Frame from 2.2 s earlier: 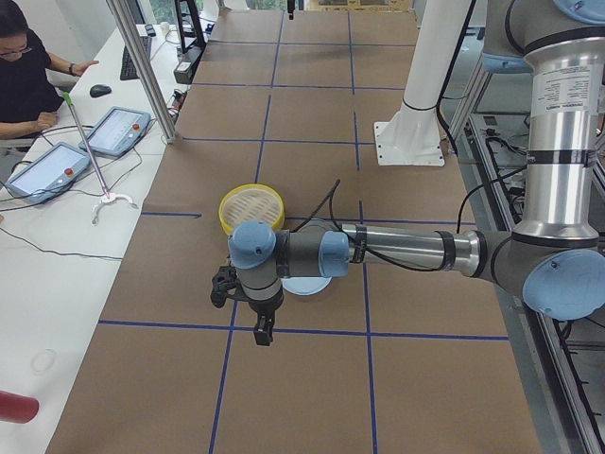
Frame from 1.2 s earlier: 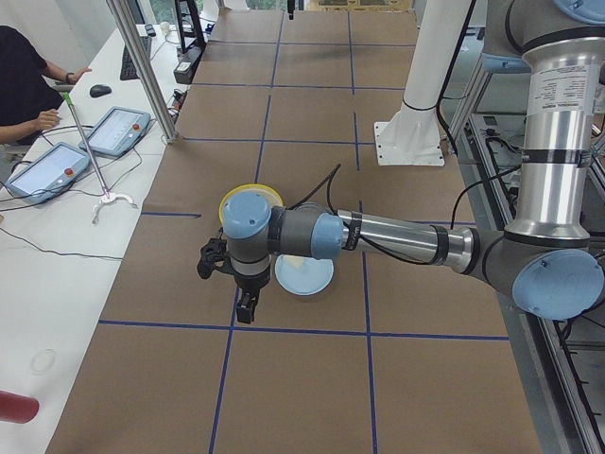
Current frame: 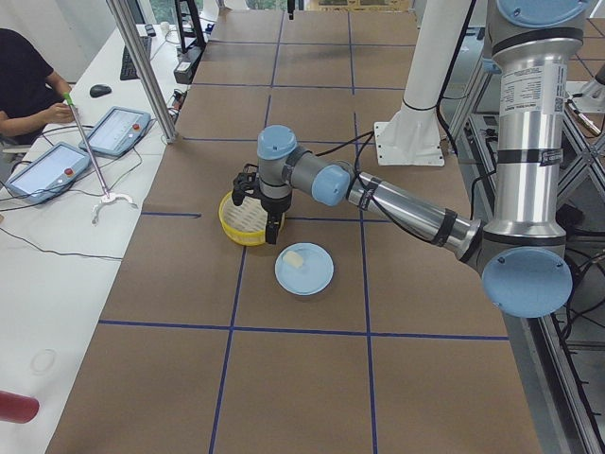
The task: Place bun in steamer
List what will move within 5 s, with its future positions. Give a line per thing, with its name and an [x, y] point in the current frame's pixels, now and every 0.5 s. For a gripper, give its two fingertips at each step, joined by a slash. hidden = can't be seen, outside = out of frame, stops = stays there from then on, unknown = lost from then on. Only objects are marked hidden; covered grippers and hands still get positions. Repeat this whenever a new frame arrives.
pale cream bun: [294, 259] [294, 259] [294, 259] [294, 259] [294, 259] [294, 259] [294, 258] [294, 257] [282, 238] [269, 217] [258, 199]
robot's left gripper: [271, 244]/[277, 219] [279, 255]/[283, 231] [285, 269]/[288, 246] [291, 270]/[295, 247] [293, 274]/[298, 251] [293, 273]/[297, 252] [293, 269]/[296, 255] [294, 264]/[296, 258] [303, 257]/[304, 251] [288, 247]/[290, 241] [256, 200]/[258, 195]

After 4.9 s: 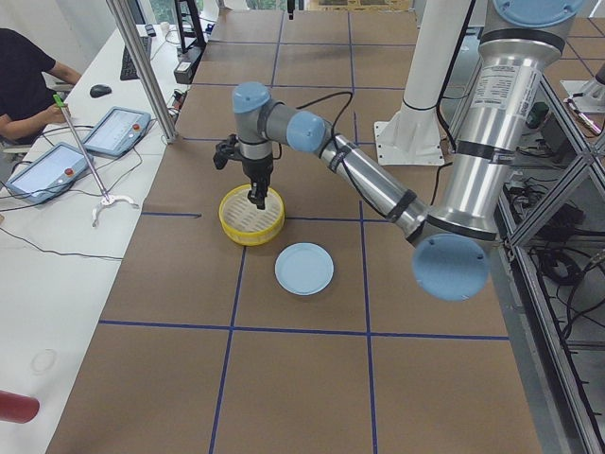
robot's left gripper: [260, 208]/[262, 202] [255, 186]/[257, 181] [254, 200]/[256, 195] [253, 210]/[255, 205] [256, 213]/[257, 208] [256, 215]/[259, 206] [252, 213]/[259, 194] [237, 207]/[245, 185] [218, 271]/[234, 244] [253, 347]/[263, 312] [269, 357]/[276, 321]

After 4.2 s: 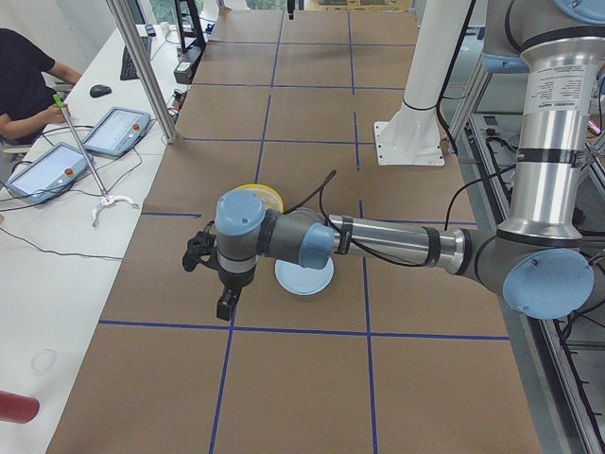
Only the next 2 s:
robot's left gripper: [228, 315]/[243, 283] [265, 356]/[273, 320] [271, 355]/[277, 319] [272, 344]/[278, 308] [270, 340]/[277, 305]

